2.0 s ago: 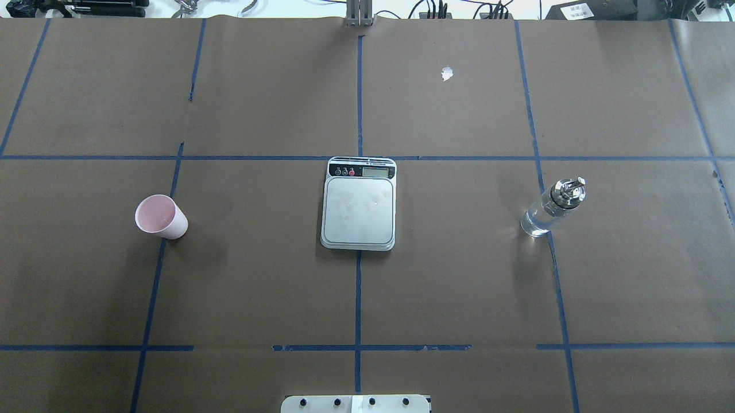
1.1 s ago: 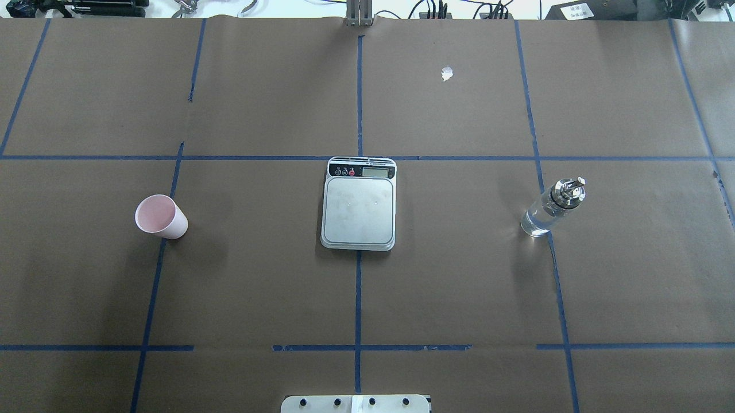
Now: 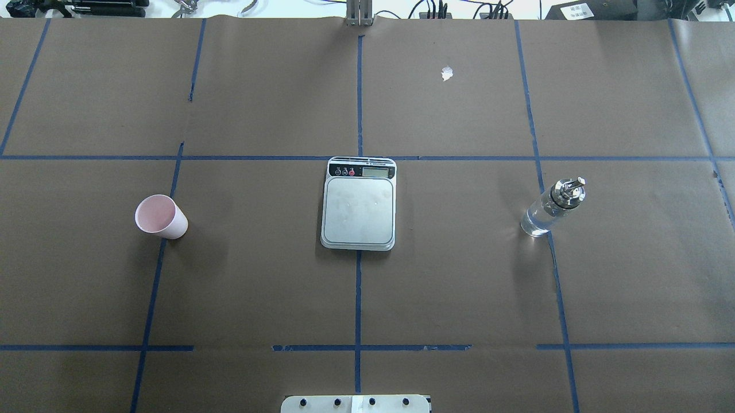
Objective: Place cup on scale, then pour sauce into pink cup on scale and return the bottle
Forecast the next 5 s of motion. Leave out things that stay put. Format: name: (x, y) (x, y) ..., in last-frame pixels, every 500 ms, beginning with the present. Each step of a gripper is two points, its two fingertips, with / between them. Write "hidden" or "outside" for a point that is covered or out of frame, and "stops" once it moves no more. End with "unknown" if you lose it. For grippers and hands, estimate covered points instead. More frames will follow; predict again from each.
pink cup: (162, 217) (162, 217) (162, 217) (162, 217) (164, 216) (169, 213) (214, 201) (289, 182) (338, 183) (352, 194) (350, 198)
left gripper: outside (46, 96)/(45, 104) (105, 146)/(105, 154) (143, 193)/(140, 200) (154, 207)/(149, 214) (153, 206)/(149, 213) (197, 194)/(193, 200) (276, 173)/(270, 179) (326, 174)/(319, 180) (340, 184)/(333, 189) (343, 187)/(333, 192)

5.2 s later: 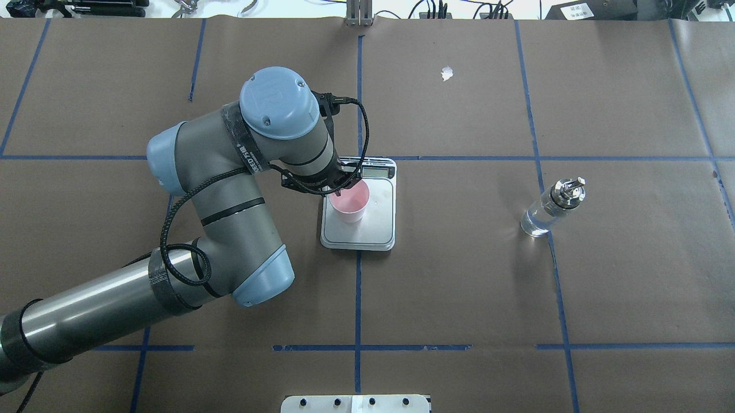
left gripper: (343, 188)/(332, 193) (311, 155)/(302, 163) (281, 125)/(274, 135) outside outside outside outside outside outside outside outside
right gripper: outside outside outside outside outside (582, 179)/(603, 181) (549, 211)/(584, 210) (537, 224)/(583, 219) (523, 225)/(572, 221) stops

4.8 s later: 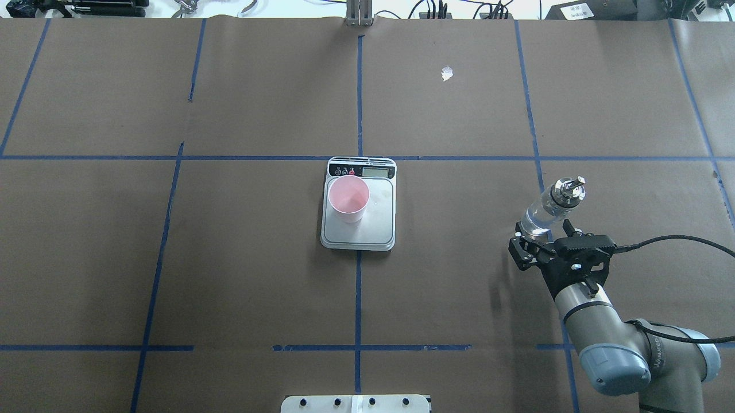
clear glass bottle with metal spout: (551, 209) (552, 208) (553, 207) (554, 206) (553, 206) (552, 206) (544, 201) (534, 197) (513, 193) (469, 185) (456, 178)
right gripper: (518, 225)/(566, 220) (523, 219)/(571, 216) (528, 214)/(576, 211) (527, 209)/(574, 210) (524, 205)/(571, 210) (524, 201)/(569, 208) (519, 196)/(562, 205) (512, 192)/(554, 200) (492, 189)/(533, 193) (453, 187)/(489, 177) (449, 187)/(478, 166)

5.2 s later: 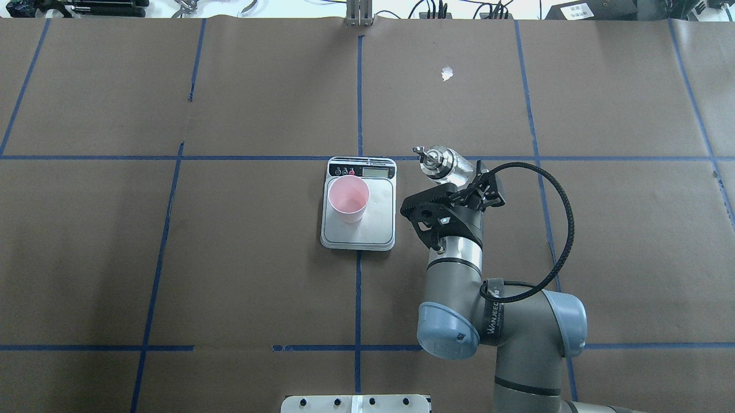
clear glass bottle with metal spout: (455, 176) (448, 172) (442, 169) (435, 166) (434, 157) (436, 154) stops
right gripper: (451, 187)/(478, 164) (450, 183)/(471, 159) (448, 179)/(464, 155) (447, 174)/(457, 150) (446, 164)/(455, 138) (448, 160)/(456, 134) (447, 159)/(454, 133) (445, 159)/(450, 132) stops

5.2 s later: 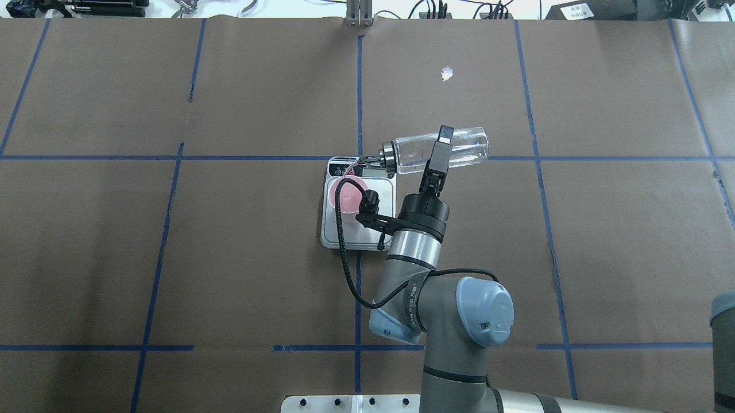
clear glass bottle with metal spout: (433, 150) (433, 150) (434, 149) (432, 153) (427, 168) (436, 178) (458, 186) (500, 195) (534, 206) (548, 213) (556, 215)
right gripper: (443, 156)/(447, 128) (444, 156)/(449, 128) (445, 156)/(452, 128) (444, 160)/(452, 132) (439, 178)/(450, 149) (435, 191)/(460, 162) (439, 187)/(480, 177) (474, 193)/(518, 197) (506, 204)/(550, 213) (523, 209)/(564, 219) (532, 210)/(572, 220)

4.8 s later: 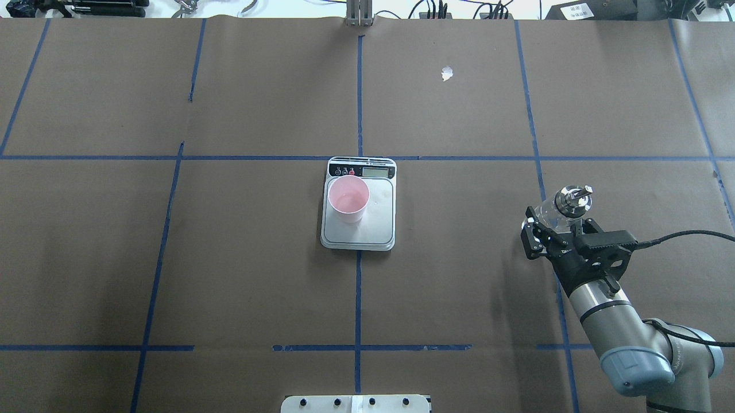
right gripper: (531, 210)/(571, 220) (533, 210)/(573, 220) (532, 210)/(572, 222) (531, 211)/(571, 223) (531, 211)/(571, 223) (531, 212)/(571, 223) (531, 211)/(571, 222) (527, 213)/(581, 219) (526, 213)/(583, 218) stops

